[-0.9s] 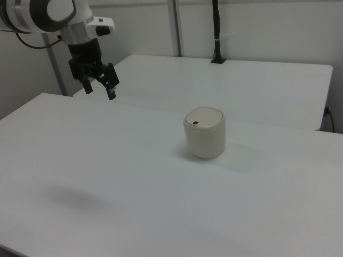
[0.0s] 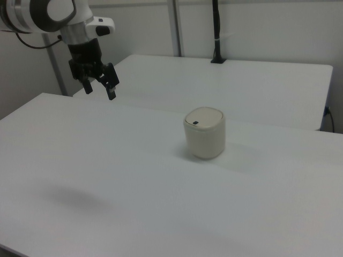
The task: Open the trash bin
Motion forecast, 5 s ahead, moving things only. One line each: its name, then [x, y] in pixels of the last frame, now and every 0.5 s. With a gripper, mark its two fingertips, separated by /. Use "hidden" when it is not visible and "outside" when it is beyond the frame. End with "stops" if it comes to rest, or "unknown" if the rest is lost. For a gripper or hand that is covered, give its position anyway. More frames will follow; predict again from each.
cream trash bin lid: [204, 117] [204, 117] [204, 117] [204, 117] [204, 117] [204, 117] [204, 117] [206, 112] [208, 105] [209, 103] [210, 100]
gripper: [113, 98]/[91, 93] [115, 98]/[93, 94] [138, 94]/[117, 92] [159, 85]/[158, 84] [185, 92]/[185, 92] [194, 107]/[194, 106] [196, 114]/[195, 114] [196, 121]/[195, 120] [194, 106]/[194, 106] [167, 88]/[166, 87] [120, 90]/[117, 87]

